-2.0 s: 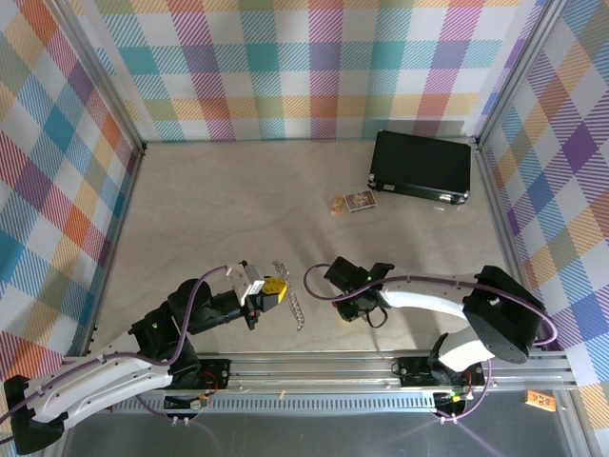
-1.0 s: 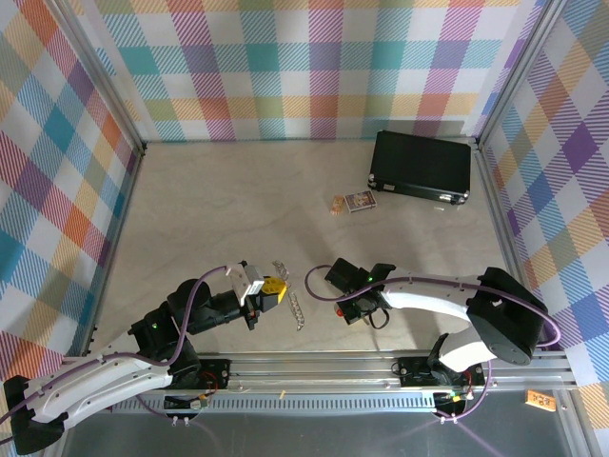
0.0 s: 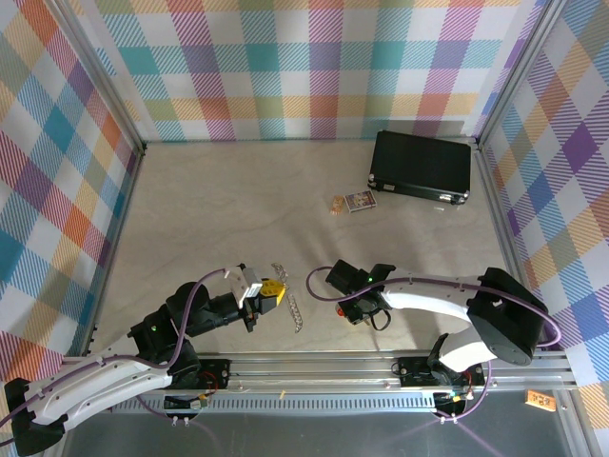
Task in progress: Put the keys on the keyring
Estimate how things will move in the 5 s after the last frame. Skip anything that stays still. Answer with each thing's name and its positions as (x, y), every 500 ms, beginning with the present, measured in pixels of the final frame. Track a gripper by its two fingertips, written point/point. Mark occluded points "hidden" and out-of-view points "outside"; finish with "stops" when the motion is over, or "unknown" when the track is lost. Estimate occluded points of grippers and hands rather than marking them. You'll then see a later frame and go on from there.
key with red tag: (344, 313) hidden hidden (337, 302) stops
robot's right gripper: (352, 313)/(359, 310) (355, 312)/(357, 311) (350, 308)/(351, 308) (341, 310)/(345, 308) (338, 308)/(348, 304) (339, 307)/(345, 305) (339, 307)/(343, 305) (341, 306)/(343, 305) (341, 305)/(342, 305) (339, 302)/(339, 302) (335, 300)/(339, 299)

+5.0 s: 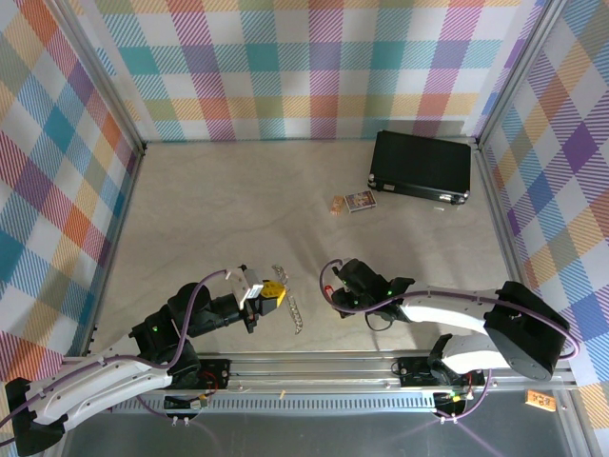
large metal keyring with small rings: (288, 299) (287, 300) (286, 300) (286, 300) (286, 300) (286, 300) (287, 300) (291, 302) (300, 308) (304, 313) (303, 312)
key with red tag: (334, 299) (336, 300) (336, 300) (336, 300) (336, 300) (336, 300) (338, 300) (331, 295) (323, 304) (313, 307) (311, 306)
robot's left gripper: (285, 289)/(285, 290) (283, 290)/(283, 290) (281, 290)/(281, 290) (282, 290)/(282, 291) (282, 290)/(282, 291) (282, 290)/(283, 291) (282, 290)/(283, 291) (287, 291)/(287, 291) (297, 299)/(297, 300) stops
robot's right gripper: (335, 300)/(339, 299) (332, 293)/(343, 289) (336, 297)/(345, 295) (334, 300)/(340, 299) (336, 300)/(338, 299) (337, 300)/(339, 300) (339, 301)/(339, 301) (334, 290)/(334, 290) (324, 300)/(324, 299) (315, 307)/(315, 307) (314, 299)/(314, 298)

